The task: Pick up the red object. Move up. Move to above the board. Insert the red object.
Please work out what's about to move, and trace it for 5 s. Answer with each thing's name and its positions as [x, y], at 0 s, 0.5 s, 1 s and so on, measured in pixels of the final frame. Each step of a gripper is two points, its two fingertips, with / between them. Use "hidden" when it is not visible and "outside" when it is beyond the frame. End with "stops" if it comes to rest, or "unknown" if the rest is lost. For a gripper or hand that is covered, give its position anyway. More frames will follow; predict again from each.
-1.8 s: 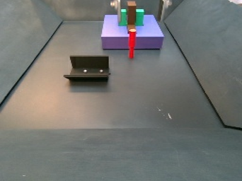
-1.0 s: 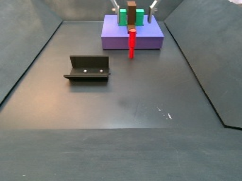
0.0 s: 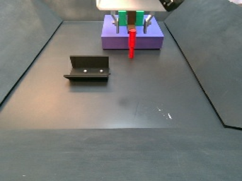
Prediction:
red peg: [132, 43] [131, 43] [131, 44] [130, 44] [130, 44] [131, 30] hidden hidden hidden hidden hidden
gripper: [118, 32]/[143, 32] [123, 37]/[138, 37] [125, 38]/[136, 38] [124, 38]/[135, 38] [124, 38]/[135, 39] [124, 22]/[136, 23] outside outside outside outside outside

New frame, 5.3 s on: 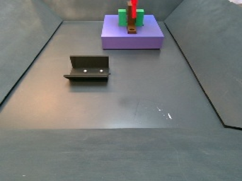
red peg: [134, 4] [134, 11] [133, 15] [132, 18] [131, 22] stops
gripper: outside [127, 2]/[138, 2] [126, 8]/[137, 8] [126, 15]/[136, 15] [125, 17]/[135, 17] stops

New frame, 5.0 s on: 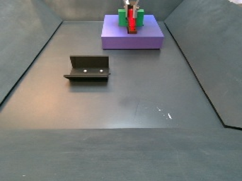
red peg: [132, 22] [132, 22] [132, 20] [132, 20] [132, 22] [132, 21] [132, 19] [133, 17] [133, 19] [134, 23] [133, 25]
gripper: [126, 16]/[135, 17] [126, 16]/[134, 18] [126, 15]/[133, 16] [126, 14]/[133, 16] [128, 16]/[134, 17] [126, 16]/[131, 18] [126, 12]/[131, 14] [128, 9]/[133, 11] [128, 12]/[133, 14] [132, 16]/[137, 19] [130, 19]/[134, 22]

